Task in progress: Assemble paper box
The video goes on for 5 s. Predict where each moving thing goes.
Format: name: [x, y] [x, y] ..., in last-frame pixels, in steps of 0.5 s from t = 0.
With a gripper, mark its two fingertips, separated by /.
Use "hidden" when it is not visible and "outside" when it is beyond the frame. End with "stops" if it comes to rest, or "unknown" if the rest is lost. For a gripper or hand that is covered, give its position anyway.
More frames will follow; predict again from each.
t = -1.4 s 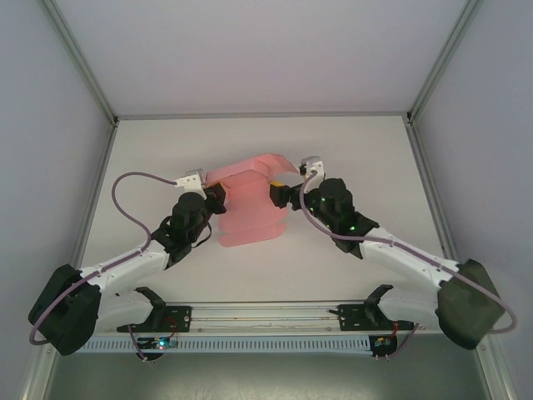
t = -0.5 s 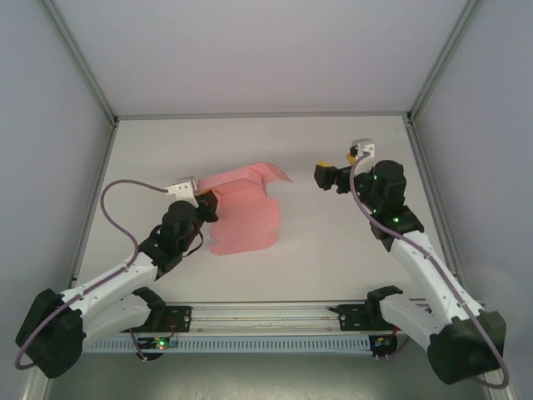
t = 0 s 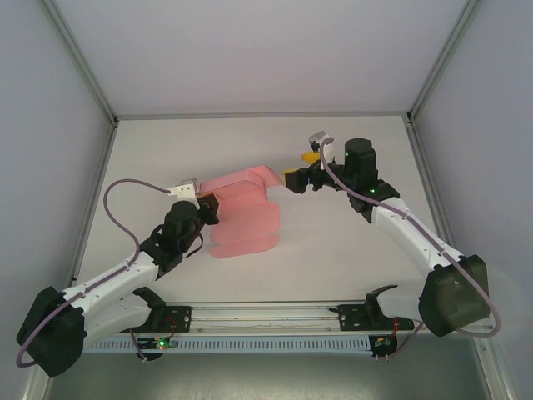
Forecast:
pink paper box: [242, 208] [243, 209] [244, 209] [245, 209] [247, 208] [251, 202] [260, 193] [257, 194] [255, 195] [253, 196] [251, 198]
robot's left gripper: [211, 193]/[212, 193] [213, 191]/[214, 190] [217, 190]/[218, 190] [220, 191]/[221, 191] [221, 192]/[223, 192] [222, 193]/[223, 192] [229, 187]/[231, 186] [227, 181]/[228, 181] [223, 188]/[224, 187] [223, 192]/[225, 191] [220, 188]/[221, 188]
robot's right gripper: [283, 172]/[301, 157] [272, 188]/[285, 169] [267, 196]/[276, 178] [264, 194]/[269, 183] [260, 191]/[266, 183] [264, 175]/[265, 174] [271, 159]/[272, 158] [269, 146]/[269, 145] [265, 154]/[265, 154] [254, 165]/[269, 155] [256, 175]/[282, 158]

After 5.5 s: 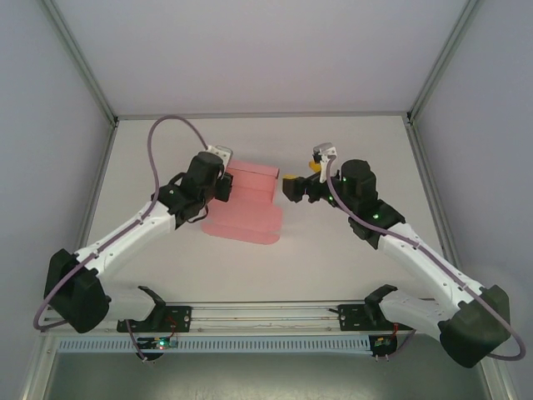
pink paper box: [245, 201] [236, 214] [244, 212] [250, 212] [256, 212] [259, 212] [259, 212] [259, 212] [252, 204] [254, 195] [266, 192]
robot's left gripper: [222, 173]/[224, 173] [238, 182]/[239, 183] [249, 184]/[249, 185] [262, 187]/[263, 195] [263, 176]/[268, 202] [260, 136]/[282, 158] [167, 175]/[201, 172] [172, 213]/[203, 206] [174, 213]/[204, 206] [174, 212]/[204, 204] [184, 211]/[213, 205]
robot's right gripper: [284, 176]/[308, 164] [296, 193]/[321, 184] [306, 196]/[332, 190] [312, 199]/[338, 195] [314, 202]/[340, 198] [309, 205]/[333, 198] [273, 196]/[291, 180] [257, 201]/[270, 184] [263, 195]/[265, 193] [276, 188]/[276, 188] [289, 202]/[290, 202]

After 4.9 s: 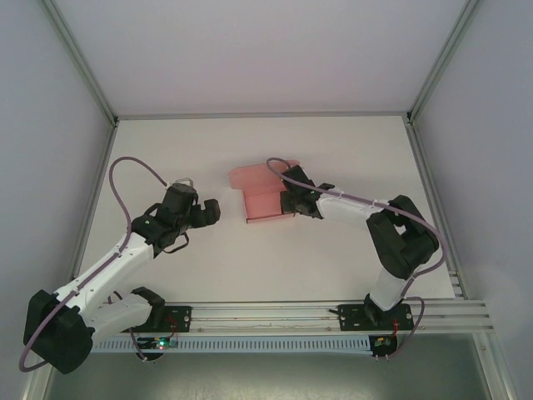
pink paper box: [266, 192] [266, 195] [266, 198] [266, 198] [266, 198] [266, 198] [266, 197] [266, 195] [265, 189] [263, 180] [263, 180]
robot's left gripper: [183, 210]/[212, 205] [188, 212]/[217, 207] [198, 212]/[226, 209] [206, 192]/[234, 194] [221, 171]/[244, 185] [230, 175]/[244, 188] [234, 177]/[242, 183] [238, 181]/[239, 183] [237, 177]/[238, 177] [238, 169]/[239, 169] [240, 169]/[240, 169]
robot's right gripper: [289, 200]/[289, 199] [286, 202]/[286, 202] [283, 208]/[291, 208] [276, 192]/[304, 187] [279, 182]/[299, 164] [279, 184]/[293, 166] [283, 183]/[291, 172] [288, 181]/[290, 179] [286, 175]/[286, 175] [285, 166]/[285, 166] [282, 167]/[283, 167]

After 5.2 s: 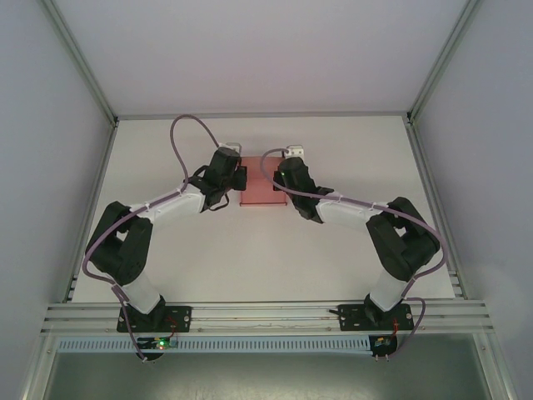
pink paper box: [263, 182] [263, 188] [263, 194] [260, 201] [256, 206] [254, 207] [253, 208] [252, 208] stops
robot's left gripper: [239, 169]/[239, 169] [241, 177]/[242, 177] [243, 183]/[243, 183] [241, 192]/[243, 192] [227, 204]/[252, 207] [201, 195]/[230, 190] [196, 190]/[221, 176] [222, 197]/[240, 186] [228, 203]/[237, 196] stops
robot's right gripper: [281, 167]/[282, 167] [282, 176]/[283, 175] [283, 181]/[284, 181] [282, 191]/[282, 191] [277, 194]/[278, 194] [277, 194]/[277, 194] [275, 194]/[275, 194] [272, 195]/[273, 195] [270, 208]/[275, 206] [265, 220]/[282, 209] [272, 225]/[296, 208]

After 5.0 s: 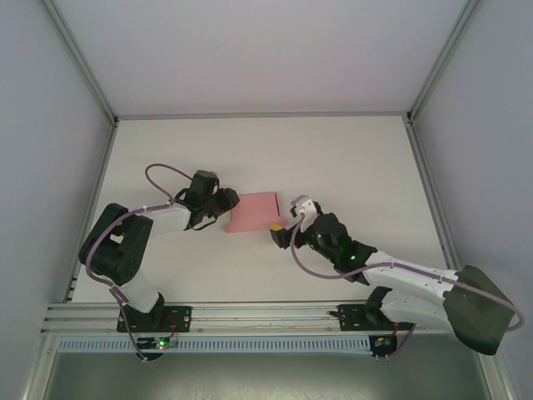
pink paper box: [254, 212] [255, 212] [255, 213] [257, 217] [255, 219] [253, 220] [257, 216] [273, 203] [276, 197] [278, 195] [274, 200]
robot's left gripper: [230, 201]/[237, 197] [231, 201]/[237, 197] [230, 202]/[236, 199] [230, 206]/[233, 204] [227, 210]/[228, 208] [228, 209]/[229, 208] [225, 203]/[235, 196] [251, 192]/[267, 221] [258, 196]/[268, 227] [261, 187]/[269, 211] [263, 192]/[267, 205]
robot's right gripper: [273, 224]/[297, 207] [267, 198]/[292, 190] [264, 210]/[278, 207] [266, 209]/[281, 209] [266, 211]/[282, 212] [258, 215]/[269, 219] [261, 209]/[267, 212] [279, 195]/[285, 200] [286, 188]/[291, 198] [284, 187]/[287, 199] [283, 184]/[286, 197]

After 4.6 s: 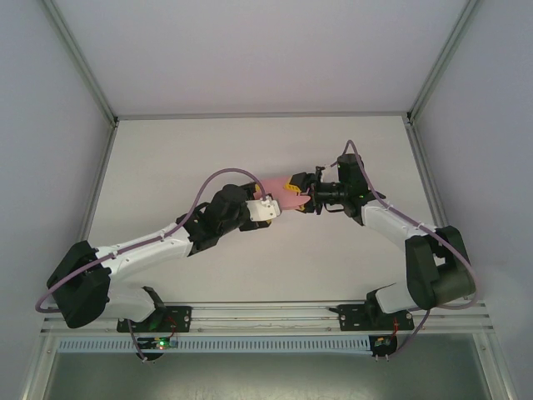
pink paper box: [278, 195] [273, 201] [268, 208] [262, 214] [264, 219] stops
robot's left gripper: [261, 187]/[269, 210] [263, 192]/[267, 205] [259, 201]/[263, 212] [251, 212]/[254, 223] [252, 219]/[254, 228] [257, 219]/[259, 228] [258, 219]/[260, 228] [258, 219]/[260, 228] [258, 218]/[261, 226] [258, 217]/[261, 226] [257, 211]/[265, 226]
robot's right gripper: [284, 186]/[287, 198] [283, 183]/[286, 198] [305, 171]/[312, 189] [331, 164]/[342, 172] [299, 191]/[317, 180] [288, 211]/[301, 200] [291, 210]/[298, 204] [290, 210]/[290, 210] stops

